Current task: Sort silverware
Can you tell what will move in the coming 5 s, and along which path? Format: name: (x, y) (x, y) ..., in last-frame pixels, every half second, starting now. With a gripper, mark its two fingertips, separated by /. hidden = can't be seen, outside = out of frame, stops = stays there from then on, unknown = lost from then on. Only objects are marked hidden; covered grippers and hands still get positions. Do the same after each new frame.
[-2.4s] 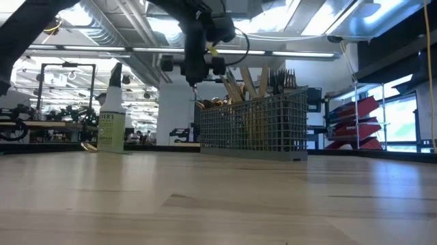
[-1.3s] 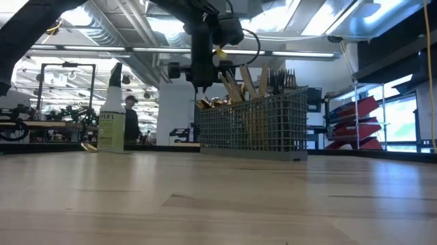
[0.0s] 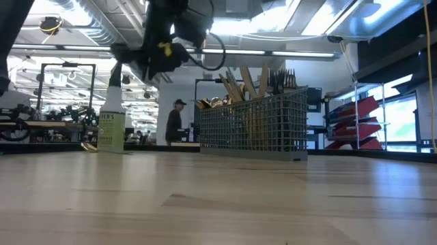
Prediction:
robot's left gripper: (148, 78)/(144, 79) (121, 92)/(121, 92) (114, 98)/(114, 98) (81, 111)/(82, 111) (88, 118)/(93, 120) (78, 131)/(88, 134) (85, 142)/(95, 145) (88, 147)/(96, 149) (103, 139)/(101, 143) (100, 133)/(90, 136) (101, 147)/(91, 149)
robot's right gripper: outside outside outside/(412, 44) (355, 73)/(340, 65) (323, 86)/(309, 78) (339, 87)/(323, 80) (341, 87)/(325, 79) stops

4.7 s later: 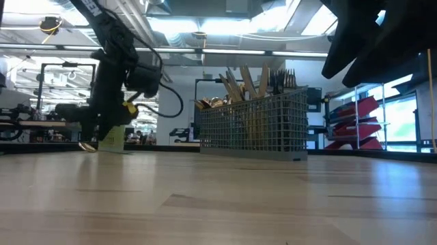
gold spoon: (98, 149) (96, 149) (95, 150) (94, 150) hidden hidden hidden hidden hidden (193, 33) (203, 69)
robot's left gripper: (100, 140)/(89, 141) (98, 150)/(89, 151) (94, 154)/(94, 154) (94, 153)/(94, 153) (132, 101)/(132, 101) outside outside outside outside (194, 34)/(194, 34) (202, 67)/(202, 67)
robot's right gripper: (343, 86)/(326, 79) (343, 85)/(325, 79) (343, 85)/(325, 79) (362, 92)/(343, 85) (435, 40)/(412, 37) outside/(424, 19) outside outside outside outside outside

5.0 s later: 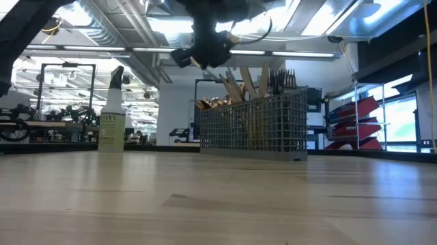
gold spoon: (203, 69) (195, 75) hidden hidden hidden hidden hidden hidden hidden hidden hidden
robot's left gripper: (202, 67)/(202, 67) (190, 73)/(190, 73) (195, 73)/(195, 73) (233, 21)/(233, 21) outside outside outside outside outside outside outside
robot's right gripper: outside outside (293, 8)/(294, 8) outside (328, 83)/(328, 83) outside outside outside outside outside outside

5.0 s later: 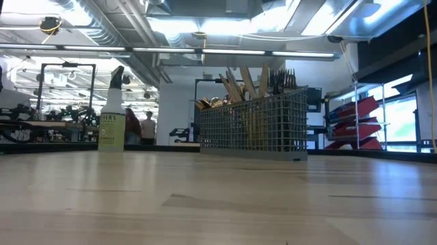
teal-handled spoon: hidden hidden hidden hidden hidden hidden (220, 45) (224, 73) (224, 88) (223, 106) hidden
robot's left gripper: outside outside outside outside outside (223, 20)/(218, 4) (207, 93)/(198, 95) (196, 117)/(187, 121) (190, 127)/(180, 131) (187, 131)/(177, 136) (163, 120)/(149, 122)
robot's right gripper: outside outside outside outside outside outside (230, 34)/(230, 34) (232, 46)/(232, 46) (226, 69)/(226, 69) (225, 76)/(224, 73) (213, 59)/(211, 47)

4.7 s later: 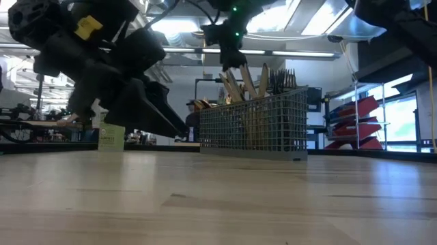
robot's left gripper: (185, 130)/(174, 134) (119, 120)/(88, 118) (83, 124)/(51, 127) (29, 81)/outside outside outside outside outside outside outside outside
robot's right gripper: (222, 69)/(221, 61) (195, 46)/(193, 33) outside outside outside outside outside outside outside outside outside

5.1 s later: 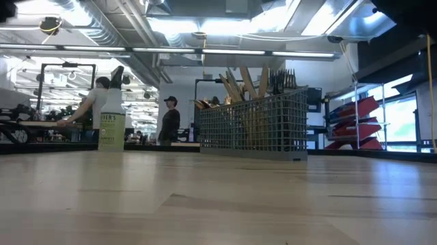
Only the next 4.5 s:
green-handled utensil: hidden (197, 3) (198, 5) (199, 6) hidden hidden hidden (54, 19) (152, 20) (195, 32)
robot's left gripper: outside outside outside outside outside outside outside outside outside (212, 3)/(212, 3)
robot's right gripper: outside outside outside outside outside outside/(27, 23) (199, 63)/(199, 63) (284, 30)/(284, 30) (342, 49)/(342, 49) (370, 61)/(370, 61)

